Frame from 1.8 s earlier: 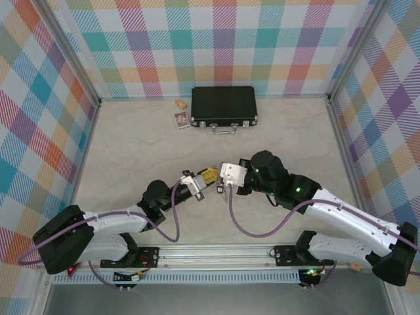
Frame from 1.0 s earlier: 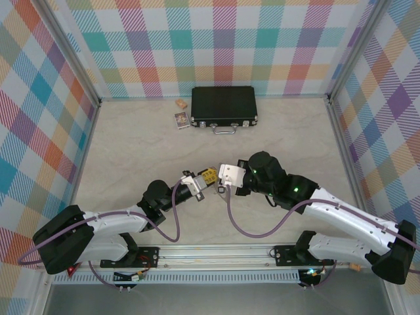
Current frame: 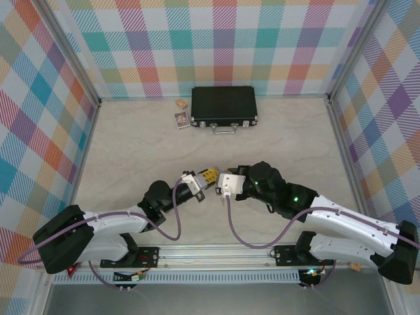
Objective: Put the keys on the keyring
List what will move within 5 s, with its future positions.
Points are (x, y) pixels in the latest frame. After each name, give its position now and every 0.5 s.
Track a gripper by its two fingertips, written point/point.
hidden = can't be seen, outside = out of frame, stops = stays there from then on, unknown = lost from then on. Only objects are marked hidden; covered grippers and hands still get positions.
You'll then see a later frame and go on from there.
key with black tag: (218, 190) (215, 191) (214, 191) (211, 189) (221, 185) (218, 183) stops
robot's left gripper: (218, 172)/(218, 173) (217, 172)/(217, 172) (217, 172)/(217, 172) (216, 169)/(216, 169) (216, 164)/(216, 164) (212, 159)/(212, 159) (214, 163)/(214, 163) (216, 164)/(216, 164) (216, 165)/(216, 165) (216, 164)/(216, 164) (214, 157)/(217, 163)
robot's right gripper: (225, 174)/(225, 174) (225, 176)/(225, 176) (224, 176)/(224, 176) (224, 184)/(226, 175) (233, 182)/(241, 171) (233, 168)/(242, 160) (224, 168)/(228, 162) (220, 169)/(222, 165) stops

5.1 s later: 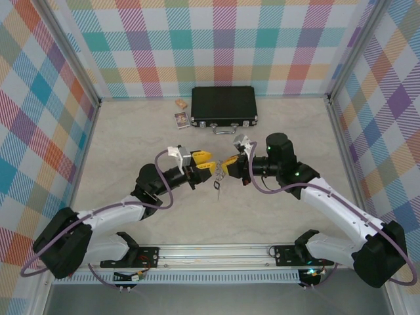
large metal keyring holder: (219, 180) (220, 186) (221, 193) (224, 186) (224, 188) (223, 188) (220, 189) (220, 189) (220, 188) stops
key with black tag: (217, 184) (219, 189) (222, 194) (222, 190) (222, 193) (222, 192) (217, 193) (216, 195) (216, 193) (217, 190) (217, 189)
robot's left gripper: (211, 155)/(215, 162) (207, 159)/(212, 166) (212, 165)/(215, 172) (216, 173)/(219, 180) (216, 171)/(219, 179) (215, 173)/(218, 180) (216, 174)/(218, 180) (217, 176)/(219, 181) (218, 179)/(218, 179) (216, 175)/(216, 175) (216, 173)/(216, 173)
robot's right gripper: (222, 166)/(222, 166) (223, 164)/(223, 164) (222, 175)/(222, 175) (224, 174)/(224, 174) (223, 176)/(223, 176) (222, 177)/(222, 177) (221, 178)/(221, 178) (221, 179)/(221, 178) (220, 179)/(220, 179) (225, 180)/(226, 173) (224, 178)/(225, 172)

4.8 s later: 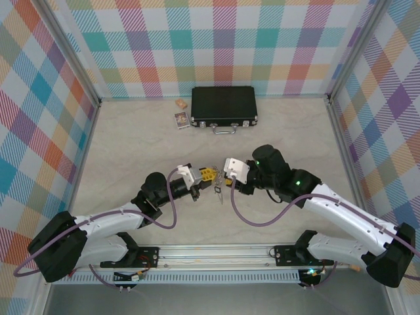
robot's right gripper: (226, 180)/(227, 172) (222, 179)/(223, 175) (221, 177)/(221, 177) (219, 178)/(219, 177) (222, 180)/(223, 175) (221, 165)/(222, 160) (220, 171)/(221, 167) (222, 172)/(223, 166) (219, 175)/(220, 169) (218, 175)/(219, 172) (219, 174)/(219, 174)

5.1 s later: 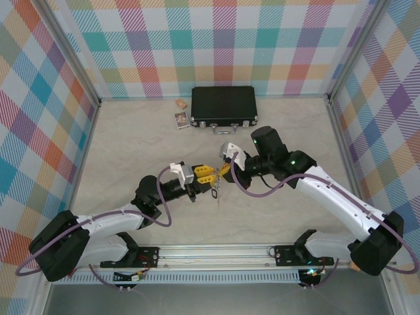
large metal keyring holder: (217, 186) (222, 187) (221, 186) (219, 188) (219, 189) (220, 189) (220, 188) (220, 184) (220, 181) (219, 174) (218, 163)
key with black tag: (214, 192) (219, 188) (219, 190) (217, 194) (217, 194) (217, 194) (217, 193) (217, 188) (217, 184) (217, 177) (217, 168)
robot's left gripper: (214, 170)/(216, 176) (215, 172)/(217, 177) (217, 176)/(219, 180) (219, 178)/(220, 180) (220, 179)/(220, 181) (221, 180)/(221, 181) (221, 180)/(221, 180) (219, 174)/(219, 174) (217, 167)/(217, 167) (218, 161)/(218, 161) (221, 150)/(221, 150)
robot's right gripper: (220, 175)/(220, 175) (226, 172)/(226, 172) (225, 176)/(225, 176) (224, 179)/(224, 179) (224, 181)/(224, 181) (224, 181)/(224, 180) (223, 181)/(223, 178) (230, 178)/(231, 173) (223, 172)/(224, 167) (222, 167)/(222, 166) (222, 158)/(223, 157)

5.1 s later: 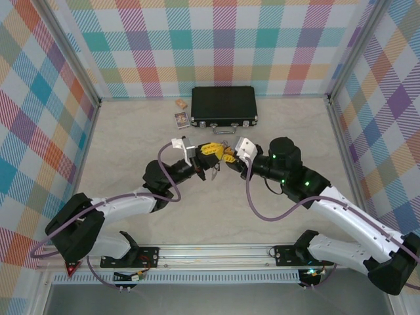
large metal keyring holder: (218, 161) (226, 161) (225, 163) (226, 166) (225, 167) (224, 168) (226, 169) (228, 171) (227, 175) (225, 179) (224, 180)
key with black tag: (217, 167) (224, 163) (219, 164) (221, 166) (220, 168) (220, 168) (223, 170) (225, 174) (222, 179) (220, 183) (220, 184)
robot's left gripper: (223, 147)/(223, 147) (224, 142)/(224, 142) (223, 145)/(223, 145) (223, 147)/(223, 147) (223, 148)/(223, 148) (224, 149)/(224, 149) (220, 144)/(221, 147) (219, 150)/(220, 154) (219, 159)/(220, 163) (221, 163)/(222, 167) (222, 164)/(223, 167)
robot's right gripper: (223, 157)/(225, 153) (229, 154)/(232, 149) (230, 144)/(232, 139) (229, 146)/(231, 142) (227, 150)/(228, 146) (227, 150)/(227, 150) (228, 152)/(228, 152) (229, 153)/(229, 153) (227, 166)/(227, 166) stops

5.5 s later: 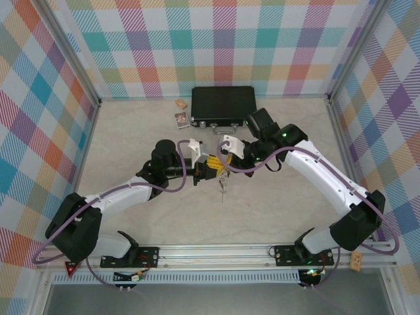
large metal keyring holder: (223, 181) (225, 178) (225, 172) (224, 162) (226, 156) (225, 157) (225, 157) (225, 157) (225, 157) (226, 159) (227, 161)
key with black tag: (222, 183) (223, 181) (222, 174) (219, 163) (223, 158) (222, 157) (221, 157) (222, 157) (224, 157) (223, 160) (223, 162)
robot's left gripper: (223, 165)/(224, 168) (224, 164)/(224, 164) (223, 153)/(223, 153) (223, 144)/(223, 144) (223, 135)/(223, 135) (223, 135)/(223, 135) (223, 136)/(223, 136) (224, 136)/(224, 136) (224, 136)/(224, 136) (224, 138)/(224, 138) (225, 140)/(225, 140)
robot's right gripper: (226, 168)/(226, 168) (227, 167)/(228, 160) (232, 162)/(234, 156) (229, 149)/(232, 143) (229, 145)/(232, 140) (229, 143)/(230, 142) (228, 145)/(228, 145) (227, 150)/(230, 143) (231, 139)/(234, 132) (230, 139)/(231, 134) (228, 141)/(228, 138)

